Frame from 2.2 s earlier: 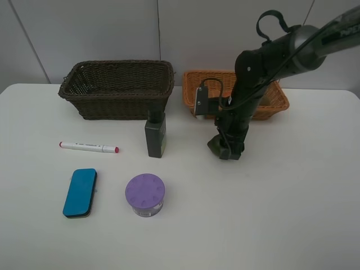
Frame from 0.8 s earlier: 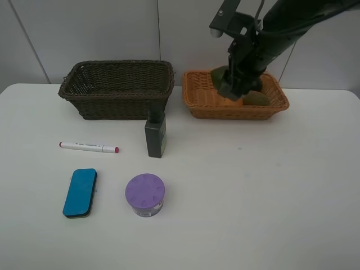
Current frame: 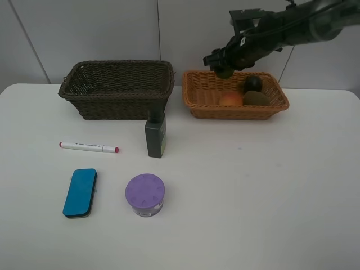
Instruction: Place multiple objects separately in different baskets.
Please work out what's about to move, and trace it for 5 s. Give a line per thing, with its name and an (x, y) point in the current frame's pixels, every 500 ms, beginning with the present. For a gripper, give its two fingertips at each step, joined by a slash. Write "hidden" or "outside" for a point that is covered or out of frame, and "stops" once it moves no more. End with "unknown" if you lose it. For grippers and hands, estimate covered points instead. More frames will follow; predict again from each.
green lime: (224, 69) (228, 80) (227, 83) (223, 87) stops
right gripper: (217, 60)/(214, 69) (220, 71)/(219, 80) (220, 70)/(219, 81) (215, 61)/(217, 78) (216, 61)/(219, 78) (224, 61)/(228, 78) (256, 74)/(259, 88) (293, 90)/(296, 100) outside outside outside

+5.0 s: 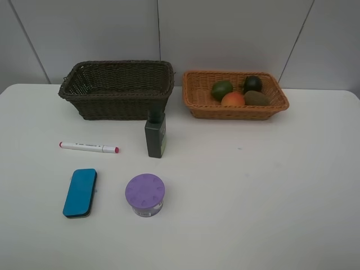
left gripper: outside outside outside outside outside outside outside (0, 111)/(19, 105) (26, 137)/(70, 131) (53, 164)/(96, 160) (53, 176)/(95, 173)

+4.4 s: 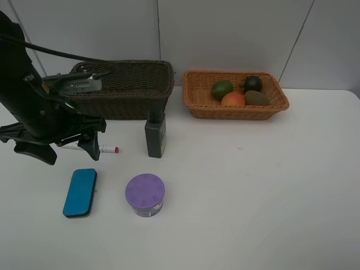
blue board eraser: (80, 192) (80, 192) (80, 192) (80, 192) (80, 192) (80, 192) (80, 193) (77, 181) (74, 162) (73, 141) (79, 115)
left gripper: (53, 163)/(96, 159) (53, 174)/(95, 171) (52, 186)/(95, 184) (55, 193)/(96, 192) (58, 196)/(98, 195) (59, 199)/(98, 197) (62, 201)/(96, 199) (62, 189)/(90, 188) (58, 169)/(86, 167) (57, 146)/(86, 145) (65, 120)/(90, 119)

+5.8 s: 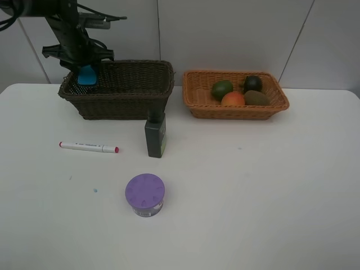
blue board eraser: (88, 73) (90, 81) (89, 83) (94, 88) (100, 95) (100, 95) (100, 95) (100, 95) (100, 95) hidden (100, 95)
left gripper: (77, 76)/(98, 75) (80, 83)/(101, 82) (80, 86)/(100, 84) (77, 87)/(103, 85) (74, 88)/(106, 86) (70, 75)/(103, 76) (71, 53)/(94, 60) (77, 73)/(87, 82) (71, 117)/(79, 132) (75, 135)/(80, 156) (76, 139)/(79, 160)

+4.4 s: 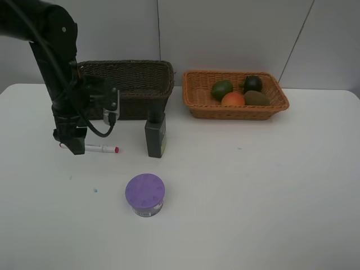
left gripper: (74, 134)/(79, 154) (76, 139)/(79, 161) (75, 136)/(78, 157) (77, 134)/(80, 154) (79, 134)/(82, 154) (80, 137)/(82, 158) (83, 143)/(85, 165) (84, 143)/(86, 165) (84, 145)/(86, 162) (84, 149)/(86, 160) (84, 151)/(85, 159)

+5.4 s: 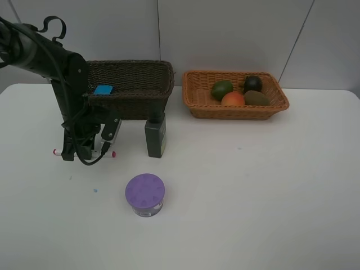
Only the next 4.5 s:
white marker with red ends: (84, 154) (75, 119) (96, 63) (123, 64) (126, 78) (129, 83) (130, 85) hidden hidden hidden
left gripper: (84, 152)/(85, 158) (74, 118)/(75, 125) (96, 67)/(103, 72) (123, 66)/(128, 71) (125, 79)/(126, 84) (128, 85)/(129, 89) (128, 86)/(130, 91) (128, 85)/(134, 95) stops

